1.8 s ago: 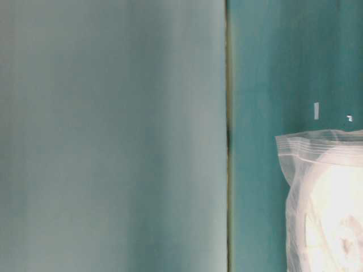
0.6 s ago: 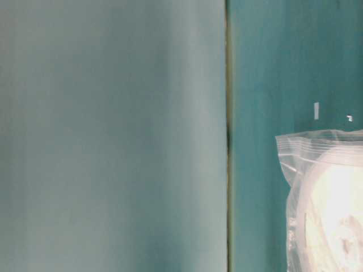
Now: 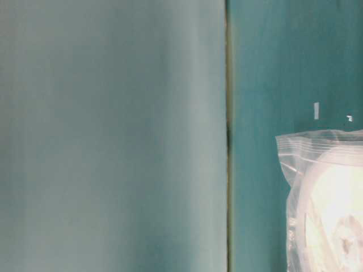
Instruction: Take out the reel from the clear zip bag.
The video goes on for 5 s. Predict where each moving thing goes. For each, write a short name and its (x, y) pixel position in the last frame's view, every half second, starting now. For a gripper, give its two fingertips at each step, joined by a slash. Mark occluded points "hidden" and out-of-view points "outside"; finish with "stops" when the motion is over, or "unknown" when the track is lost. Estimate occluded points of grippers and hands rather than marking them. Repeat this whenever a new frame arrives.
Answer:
black robot gripper: outside outside outside outside outside (253, 53)/(260, 41) (300, 108)/(308, 86) (322, 139)/(328, 114) (330, 156)/(335, 130) (336, 163)/(340, 137) (341, 167)/(345, 143)

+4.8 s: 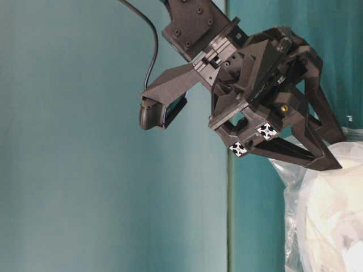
white plastic reel: (336, 214) (337, 217) (337, 219) (337, 208) (336, 193) (336, 177) (335, 142) (334, 100) (333, 66) (332, 47) (330, 30)
black robot gripper: (340, 168)/(344, 141) (343, 166)/(347, 146) (346, 164)/(349, 151) (344, 146)/(347, 134) (341, 124)/(343, 112) (339, 102)/(339, 90) (336, 65)/(336, 53) (335, 23)/(335, 10) outside outside outside

